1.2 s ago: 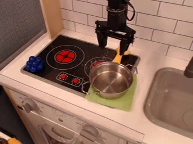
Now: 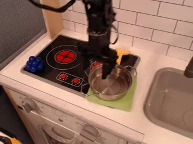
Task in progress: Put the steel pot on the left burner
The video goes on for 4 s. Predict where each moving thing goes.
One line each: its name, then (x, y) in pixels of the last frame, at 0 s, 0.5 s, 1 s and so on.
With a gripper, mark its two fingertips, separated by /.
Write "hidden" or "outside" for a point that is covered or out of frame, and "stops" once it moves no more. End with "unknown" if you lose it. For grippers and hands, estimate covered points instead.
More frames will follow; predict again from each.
steel pot: (110, 82) (110, 82) (110, 82) (111, 82) (104, 69) (84, 48) (71, 45) (68, 45) (67, 45)
black robot gripper: (84, 70)/(104, 79) (87, 73)/(100, 80) (89, 77)/(97, 80) (92, 79)/(94, 80) (84, 65)/(87, 66) (65, 46)/(68, 47) (54, 44)/(56, 44) (49, 43)/(56, 44) (54, 40)/(69, 43)

